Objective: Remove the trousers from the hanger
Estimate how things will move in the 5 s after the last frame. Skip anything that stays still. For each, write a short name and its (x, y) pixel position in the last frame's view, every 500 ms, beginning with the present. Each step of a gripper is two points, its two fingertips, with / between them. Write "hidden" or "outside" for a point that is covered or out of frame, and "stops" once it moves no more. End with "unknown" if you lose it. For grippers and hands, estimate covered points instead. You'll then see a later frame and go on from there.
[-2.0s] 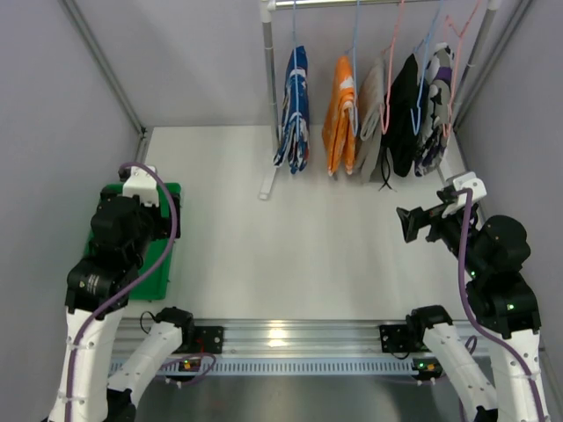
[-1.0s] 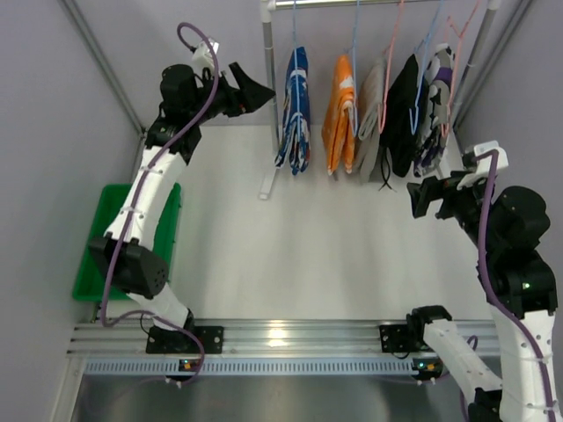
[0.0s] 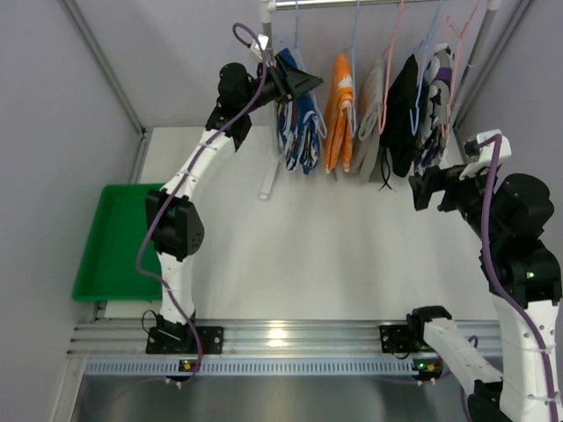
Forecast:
blue patterned trousers: (297, 117) (299, 118) (300, 116) (298, 114) (295, 112) (298, 111) (301, 102) (288, 133) (269, 146) (271, 153) (267, 156)
light blue wire hanger: (302, 72) (308, 70) (307, 70) (303, 70) (299, 70) (304, 70) (303, 62) (293, 93) (272, 110) (271, 112) (268, 114)
robot's left gripper: (311, 84)/(320, 79) (316, 76)/(322, 69) (317, 67)/(322, 59) (330, 72)/(333, 68) (313, 67)/(316, 62) (319, 69)/(319, 69) (321, 63)/(321, 63) (307, 98)/(307, 98) (287, 126)/(287, 126) (286, 125)/(286, 125) (286, 121)/(286, 121)
robot's right gripper: (411, 175)/(451, 166) (411, 177)/(452, 167) (412, 177)/(452, 167) (412, 177)/(453, 166) (412, 180)/(452, 170) (410, 181)/(450, 170) (406, 182)/(445, 170) (393, 159)/(426, 144) (328, 149)/(345, 133) (275, 161)/(285, 151) (254, 161)/(258, 159)

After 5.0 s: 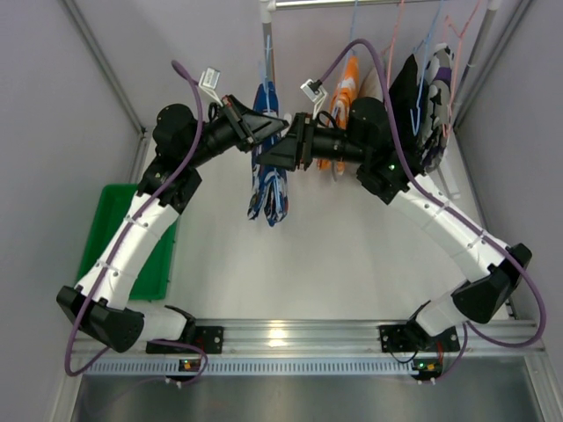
blue patterned trousers: (267, 156) (271, 146) (266, 156) (287, 145) (282, 136) (280, 133) (279, 132) (279, 133) (268, 134) (275, 145) (258, 114)
light blue wire hanger: (268, 114) (267, 108) (267, 110) (279, 89) (279, 79) (275, 78) (275, 78) (274, 80) (275, 92) (294, 115) (307, 118)
robot's left gripper: (286, 121)/(286, 121) (284, 120)/(284, 120) (217, 115)/(241, 112) (191, 177)/(224, 187) (221, 204)/(249, 222) (236, 188)/(266, 205) (239, 171)/(272, 188) (244, 146)/(271, 159) (260, 137)/(261, 137) (260, 122)/(260, 122) (237, 62)/(237, 62)
robot's right gripper: (254, 161)/(258, 159) (252, 161)/(252, 161) (255, 151)/(255, 151) (257, 126)/(257, 126) (254, 112)/(254, 112) (251, 113)/(251, 113) (251, 113)/(251, 113) (250, 117)/(250, 117) (251, 127)/(251, 127) (278, 158)/(278, 158) (294, 165)/(294, 165)

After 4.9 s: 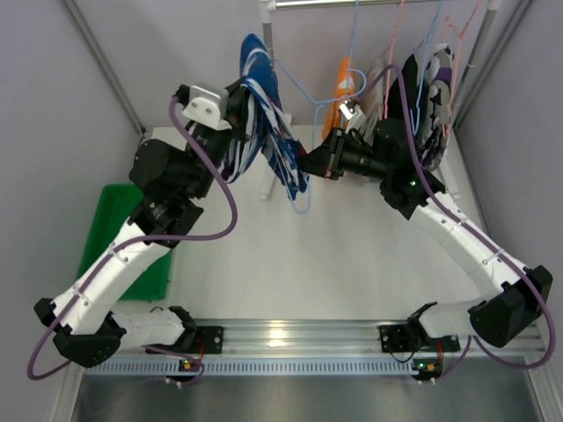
blue patterned trousers: (263, 121) (234, 96) (171, 113) (78, 204) (58, 277) (97, 264) (131, 245) (140, 229) (144, 229) stops
light blue wire hanger: (308, 119) (301, 125) (294, 147) (291, 145) (290, 148) (285, 149) (281, 146) (291, 144) (312, 145) (325, 117) (316, 68)
light blue wire hanger: (350, 70) (350, 70) (346, 69) (339, 68) (337, 68) (339, 68) (336, 66) (339, 66) (351, 69) (356, 70) (356, 70)
robot's left gripper: (247, 77)/(247, 77) outside (120, 45)/(120, 45) (16, 190)/(16, 190) (31, 261)/(32, 261) (65, 233)/(65, 233) (116, 198)/(116, 198) (115, 171)/(137, 178) (127, 145)/(167, 154) (155, 165)/(189, 168) (146, 157)/(181, 158)
robot's right gripper: (293, 165)/(293, 165) (297, 169)/(297, 169) (292, 179)/(292, 179) (297, 181)/(297, 181) (297, 184)/(297, 184) (292, 185)/(292, 185) (288, 175)/(288, 175) (293, 172)/(293, 172) (314, 177)/(314, 177) (331, 152)/(331, 152) (307, 90)/(307, 90)

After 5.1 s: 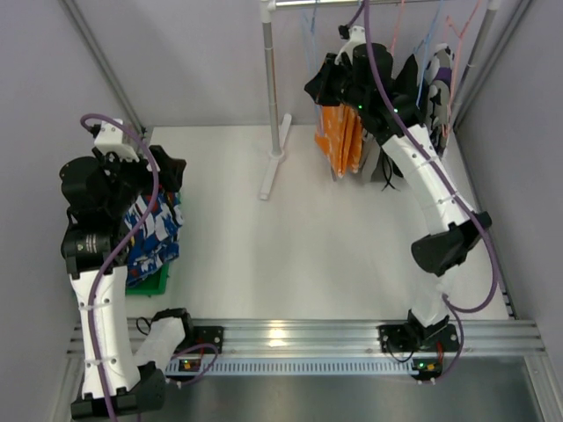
orange and white trousers: (339, 118) (338, 117) (339, 119) (338, 115) (338, 115) (339, 117) (337, 116) (339, 117) (338, 116) (336, 113) (330, 108)
light blue wire hanger: (313, 57) (305, 67) stops
light blue wire hanger: (356, 70) (355, 70) (356, 70) (360, 70) (357, 70) (355, 70) (353, 70) (349, 70) (346, 71) (343, 71) (340, 68)
robot's right gripper: (304, 88)/(304, 88) (290, 95)/(300, 95) (319, 111)/(336, 107) (345, 86)/(363, 84) (336, 86)/(355, 86) (346, 67)/(366, 69) (334, 81)/(345, 84) (339, 72)/(342, 75) (330, 75)/(333, 78) (320, 81)/(321, 82) (317, 82)/(317, 82)

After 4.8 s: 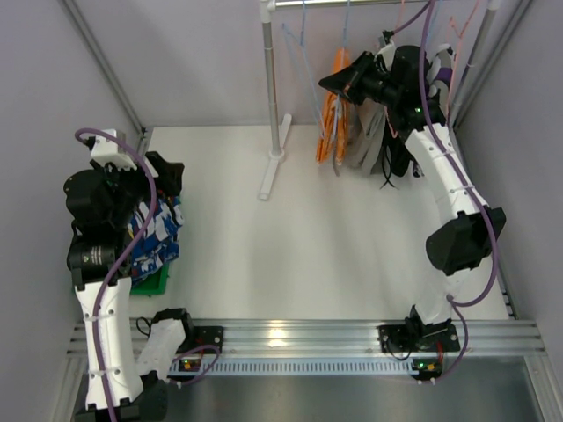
orange and white trousers: (335, 107) (319, 109) (351, 95) (354, 112) (363, 116) (363, 123) (363, 127) (364, 125) (368, 126) (374, 132) (371, 133)
light blue wire hanger: (340, 69) (340, 67) (366, 58) (384, 84) (396, 97) (396, 101) (396, 103) (397, 104) (399, 108) (403, 109) (397, 102)
robot's left gripper: (144, 167)/(179, 164) (144, 164)/(179, 161) (150, 160)/(183, 159) (185, 138)/(218, 153) (284, 178)/(309, 207) (334, 183)/(362, 207) (340, 162)/(362, 175) (331, 152)/(348, 162) (348, 131)/(351, 133) (354, 137)/(357, 139) (363, 140)/(373, 149)
robot's right gripper: (318, 84)/(318, 84) (325, 71)/(325, 71) (345, 57)/(345, 57) (362, 83)/(362, 83) (376, 103)/(376, 103) (372, 112)/(372, 112) (373, 112)/(373, 112) (372, 113)/(372, 113) (372, 120)/(372, 120) (376, 117)/(376, 117) (372, 107)/(372, 107)

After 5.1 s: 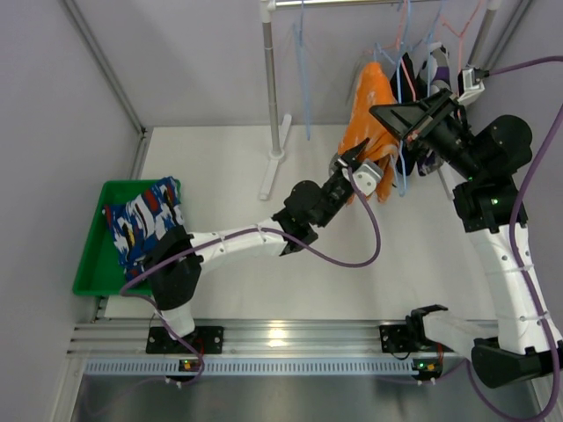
orange and white trousers: (369, 133) (369, 126) (366, 143) (354, 109) (302, 91) (161, 81) (60, 167) (53, 231) (65, 243) (95, 243) (134, 234)
light blue wire hanger: (395, 100) (396, 98) (402, 105) (398, 109) (395, 116) (393, 123) (391, 123) (389, 125) (386, 129) stops
robot's left gripper: (368, 139)/(380, 150) (382, 130)/(383, 131) (368, 126)/(370, 128) (355, 72)/(357, 74) outside (114, 37)/(117, 37) (26, 145)/(28, 144) (8, 202)/(10, 200) (28, 219)/(30, 218) (86, 195)/(88, 195) (115, 174)/(148, 177)
robot's right gripper: (370, 108)/(370, 108) (369, 108)/(369, 108) (379, 117)/(379, 117) (383, 125)/(383, 125) (382, 135)/(382, 135) (378, 136)/(378, 136) (375, 138)/(375, 138) (375, 140)/(375, 140) (373, 146)/(373, 146) (367, 146)/(367, 146) (370, 141)/(370, 141)

